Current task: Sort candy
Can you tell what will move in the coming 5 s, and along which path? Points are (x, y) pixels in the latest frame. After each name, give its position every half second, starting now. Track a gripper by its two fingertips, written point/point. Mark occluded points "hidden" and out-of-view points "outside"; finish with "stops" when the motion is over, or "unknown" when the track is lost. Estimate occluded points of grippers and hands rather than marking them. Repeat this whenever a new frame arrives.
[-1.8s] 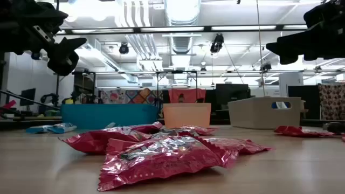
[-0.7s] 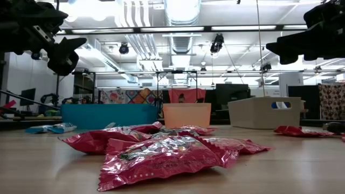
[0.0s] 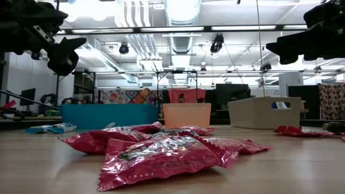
blue and white candy packet: (105, 128) (105, 128) (105, 128) (105, 128) (105, 128) (107, 126) (107, 125) (98, 119) (101, 97) (150, 67) (177, 74)
robot's left gripper: (84, 41)/(68, 19) (98, 10)/outside (121, 32)/(118, 10) (89, 92)/(103, 85) (100, 111)/(116, 111) (96, 123)/(113, 127) (100, 131)/(104, 132) (93, 126)/(93, 126) (84, 95)/(84, 95) (139, 56)/(139, 56) (176, 76)/(176, 76)
robot's right gripper: (276, 50)/(266, 55) (270, 51)/(263, 58) (268, 45)/(264, 59) (268, 43)/(264, 57) (269, 52)/(266, 66) (269, 53)/(266, 67) (269, 53)/(266, 67) (269, 54)/(267, 68) (270, 57)/(267, 70) (270, 56)/(267, 69) (268, 39)/(264, 53)

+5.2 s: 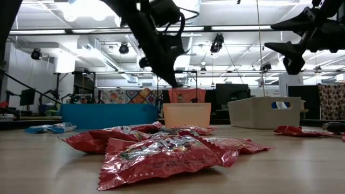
dark brown candy bar: (336, 128) (336, 128) (336, 128) (336, 128) (336, 128) (336, 128) (332, 121) (289, 90) (246, 74) hidden hidden
robot's left gripper: (173, 84)/(173, 84) (170, 86)/(172, 86) (166, 54)/(166, 52) (150, 23)/(149, 17) (141, 33)/(140, 27) (142, 37)/(142, 31) (142, 37)/(141, 32) (142, 39)/(142, 34) (145, 39)/(145, 35) (142, 43)/(142, 39) (129, 70)/(127, 65)
robot's right gripper: (268, 36)/(264, 51) (270, 27)/(267, 42) (280, 55)/(287, 66) outside (334, 117)/(339, 114) (335, 132)/(337, 129) (325, 124)/(326, 124) (254, 75)/(255, 75) (246, 80)/(246, 80) (249, 91)/(253, 90) (245, 78)/(250, 78)

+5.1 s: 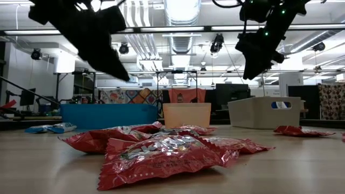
red Skittles packet: (140, 129) (142, 129) (142, 128) (133, 113) (126, 73) hidden hidden hidden hidden hidden hidden
robot's left gripper: (128, 81)/(126, 78) (133, 119)/(131, 121) (132, 131)/(132, 133) (124, 113)/(124, 113) (116, 76)/(116, 76) (105, 95)/(106, 95) (103, 96)/(106, 95) (104, 62)/(107, 59) (82, 62)/(85, 57) (58, 94)/(61, 93) (38, 105)/(44, 107)
robot's right gripper: (245, 78)/(249, 78) (243, 80)/(247, 80) (242, 80)/(247, 80) (243, 81)/(247, 81) (243, 80)/(247, 81) (243, 81)/(248, 81) (243, 81)/(248, 81) (243, 80)/(247, 80) (250, 67)/(252, 71) (274, 68)/(274, 73) (268, 74)/(269, 78)

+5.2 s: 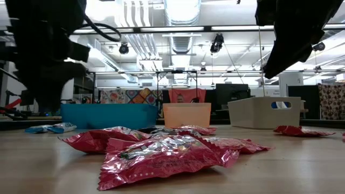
blue and white candy packet: (63, 128) (63, 128) (63, 128) (73, 116) (95, 97) (166, 67) (183, 73) (184, 81) hidden hidden hidden
robot's left gripper: (48, 105)/(56, 109) (58, 114)/(69, 121) (59, 127)/(68, 131) (63, 128)/(63, 128) (101, 85)/(101, 85) (175, 58)/(176, 58) (179, 83)/(179, 83) (180, 84)/(183, 84) (175, 72)/(179, 71) (154, 38)/(156, 34) (130, 32)/(130, 27)
robot's right gripper: (267, 73)/(267, 77) (266, 72)/(267, 76) (260, 73)/(262, 77) (260, 73)/(261, 76) (256, 72)/(258, 75) (243, 64)/(246, 66) (243, 64)/(246, 66) (242, 63)/(245, 65) (242, 63)/(245, 65) (237, 58)/(240, 63) (308, 81)/(312, 87)

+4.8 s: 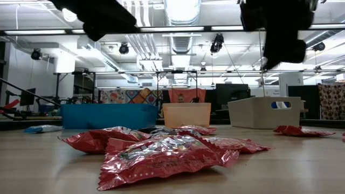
red Skittles packet: (302, 131) (302, 131) (302, 131) (301, 132) (296, 132) (291, 133) (284, 133) (279, 134) stops
robot's left gripper: (135, 29)/(135, 24) (129, 40)/(129, 36) (132, 31)/(133, 28) (133, 35)/(135, 34) (133, 37)/(135, 35) (133, 38)/(135, 36) (132, 38)/(135, 37) (131, 43)/(133, 42) (131, 42)/(134, 41) (132, 40)/(135, 37) (133, 39)/(135, 36)
robot's right gripper: (269, 59)/(272, 69) (329, 90)/(333, 91) (335, 98)/(341, 100) (295, 109)/(304, 110) (298, 140)/(304, 136) (282, 136)/(282, 136) (267, 100)/(266, 100) (264, 108)/(264, 108) (254, 99)/(254, 99) (259, 100)/(258, 99) (291, 123)/(275, 118)

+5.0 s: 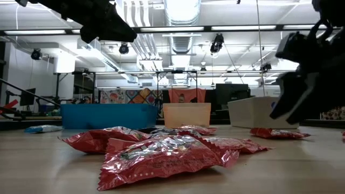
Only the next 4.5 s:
red Skittles packet: (279, 134) (271, 131) (268, 113) (240, 58) (217, 53) (186, 59) (154, 69) hidden hidden hidden
robot's left gripper: (133, 39)/(135, 36) (133, 39)/(135, 37) (133, 39)/(135, 37) (136, 26)/(138, 25) (130, 50)/(131, 50) (118, 45)/(118, 45) (94, 56)/(95, 56) (92, 54)/(93, 53) (72, 75)/(73, 74) (51, 104)/(54, 105)
robot's right gripper: (291, 123)/(275, 118) (292, 156)/(276, 145) (281, 144)/(278, 142) (235, 52)/(235, 52) (220, 66)/(221, 66) (184, 67)/(184, 67) (152, 77)/(152, 77) (141, 94)/(145, 95) (150, 79)/(157, 82) (168, 57)/(172, 61)

